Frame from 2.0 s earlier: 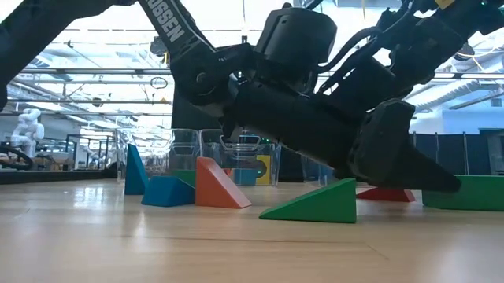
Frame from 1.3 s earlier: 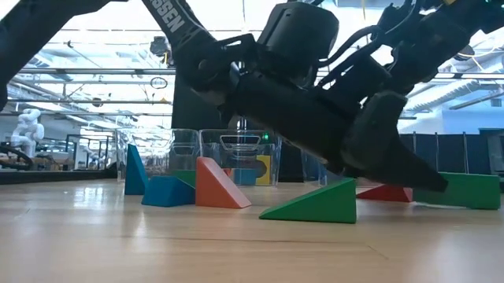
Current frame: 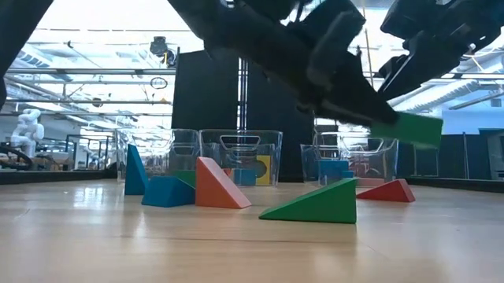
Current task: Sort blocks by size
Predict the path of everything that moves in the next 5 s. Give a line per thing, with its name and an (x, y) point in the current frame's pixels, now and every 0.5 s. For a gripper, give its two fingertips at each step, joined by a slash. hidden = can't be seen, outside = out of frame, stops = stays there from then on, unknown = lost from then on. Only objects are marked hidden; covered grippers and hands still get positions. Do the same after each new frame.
long green rectangular block: (406, 129) (361, 125) (311, 114) (274, 137) (264, 149) (274, 138) (283, 119) (289, 102) (285, 100) (280, 98) (257, 70)
robot's left gripper: (380, 120)/(390, 116) (338, 113)/(346, 110) (287, 113)/(293, 108) (255, 136)/(261, 128) (249, 147)/(255, 139) (256, 138)/(262, 129) (269, 115)/(274, 103) (273, 107)/(278, 92) (271, 112)/(279, 88) (245, 76)/(250, 51) (200, 83)/(207, 72)
robot's right gripper: (386, 94)/(375, 101) (391, 101)/(373, 107) (384, 101)/(366, 106) (325, 101)/(314, 98) (310, 137)/(305, 122) (313, 138)/(301, 117) (301, 120)/(295, 102) (297, 115)/(293, 103) (295, 111)/(292, 103) (288, 112)/(288, 105) (261, 77)/(264, 76)

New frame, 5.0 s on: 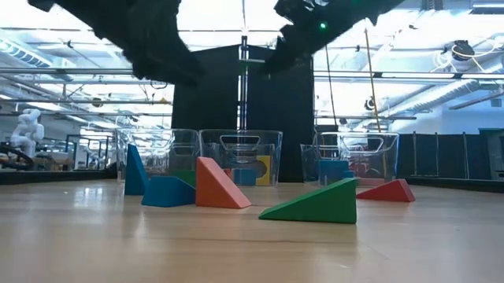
long green rectangular block: (255, 68) (232, 119) (231, 138) (229, 157) (228, 165) stops
long blue wedge block: (135, 173) (135, 173) (135, 173) (135, 173) (135, 173) (135, 173) (135, 173) (135, 174) (135, 176) (134, 184) (133, 184)
robot's left gripper: (197, 85)/(204, 74) (182, 100)/(187, 98) (181, 113)/(187, 113) (184, 134)/(187, 138) (197, 137)/(196, 139) (189, 144)/(184, 144) (150, 154)/(144, 159) (157, 127)/(156, 131) (135, 151)/(136, 153) (137, 157)/(147, 162) (139, 183)/(156, 191)
robot's right gripper: (260, 74)/(263, 74) (239, 116)/(242, 120) (235, 145)/(239, 149) (243, 133)/(247, 139) (275, 73)/(273, 82) (304, 50)/(300, 62) (312, 90)/(306, 99) (312, 124)/(305, 134) (307, 112)/(299, 125) (305, 109)/(297, 122) (303, 106)/(295, 120)

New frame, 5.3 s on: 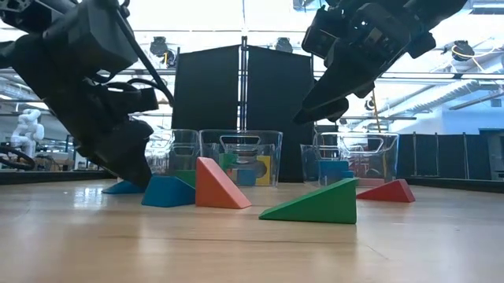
long blue wedge block: (132, 185) (142, 162) (153, 138) (164, 113) (169, 114) (172, 138) (176, 170) (177, 176) stops
robot's left gripper: (137, 185)/(150, 191) (143, 175)/(149, 178) (158, 128)/(165, 126) (170, 111)/(176, 109) (172, 113)/(178, 111) (178, 137)/(185, 136) (172, 165)/(179, 165) (173, 159)/(186, 160) (184, 110)/(195, 105) (195, 78)/(198, 66) (185, 133)/(189, 133)
robot's right gripper: (303, 106)/(295, 120) (303, 107)/(296, 121) (306, 110)/(298, 124) (307, 112)/(299, 125) (309, 114)/(300, 127) (310, 115)/(300, 127) (310, 115)/(300, 127) (310, 115)/(301, 127) (315, 124)/(306, 135) (302, 132)/(299, 136) (291, 118)/(289, 125)

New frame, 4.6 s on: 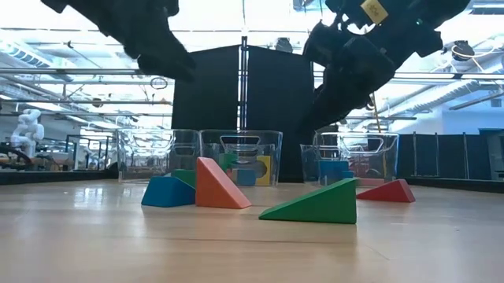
small green block: (186, 180) (186, 180) (186, 180) hidden hidden hidden (190, 108) (175, 113) (164, 133) (153, 159) (146, 175)
robot's left gripper: (194, 81)/(195, 68) (185, 142)/(190, 146) (182, 178)/(187, 189) (189, 190)/(192, 196) (192, 190)/(193, 192) (192, 148)/(193, 148) (182, 104)/(183, 104) (166, 117)/(168, 117) (160, 134)/(162, 134) (156, 157)/(159, 157) (161, 144)/(169, 144)
robot's right gripper: (299, 128)/(296, 133) (291, 118)/(289, 125) (292, 119)/(290, 126) (292, 119)/(290, 126) (293, 121)/(291, 127) (294, 122)/(292, 128) (302, 130)/(298, 135) (329, 154)/(322, 155) (348, 128)/(338, 132) (382, 153)/(370, 154) (383, 160)/(375, 163)

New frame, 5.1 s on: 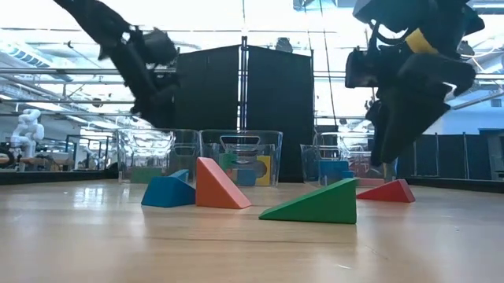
red wedge block: (390, 192) (386, 192) (381, 191) (352, 168) (305, 130) (267, 72) (261, 60) (264, 66) (267, 72) (257, 66) (218, 64)
robot's left gripper: (167, 134)/(175, 133) (191, 83)/(197, 75) (206, 78)/(211, 68) (239, 94)/(240, 89) (251, 75)/(240, 79) (252, 57)/(236, 68) (253, 48)/(239, 60) (275, 61)/(263, 78) (272, 65)/(269, 70) (264, 64)/(263, 66) (219, 44)/(220, 45)
robot's right gripper: (385, 162)/(375, 165) (387, 188)/(384, 181) (390, 201)/(387, 194) (364, 187)/(363, 185) (315, 132)/(311, 139) (275, 67)/(271, 82) (269, 55)/(264, 71) (271, 63)/(266, 78) (273, 67)/(268, 82) (276, 66)/(268, 86) (308, 78)/(303, 92)

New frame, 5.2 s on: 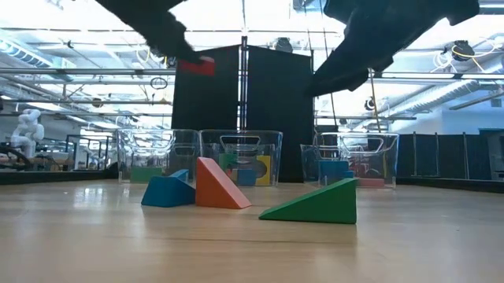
red wedge block: (197, 66) (179, 110) (165, 144) (170, 168) (172, 173) (171, 175) (171, 175) (171, 175) hidden hidden (171, 175)
robot's left gripper: (198, 59)/(199, 60) (177, 106)/(178, 107) (163, 142)/(165, 142) (166, 143)/(170, 145) (166, 137)/(173, 141) (189, 97)/(194, 97) (178, 100)/(179, 90) (177, 161)/(183, 152) (176, 184)/(185, 174) (190, 188)/(195, 185) (223, 160)/(202, 176)
robot's right gripper: (312, 81)/(306, 93) (312, 82)/(306, 94) (316, 91)/(311, 101) (316, 91)/(311, 101) (311, 91)/(307, 102) (255, 104)/(254, 116) (254, 125)/(251, 136) (253, 124)/(252, 140) (251, 121)/(251, 138) (252, 124)/(252, 140) (261, 139)/(259, 151)

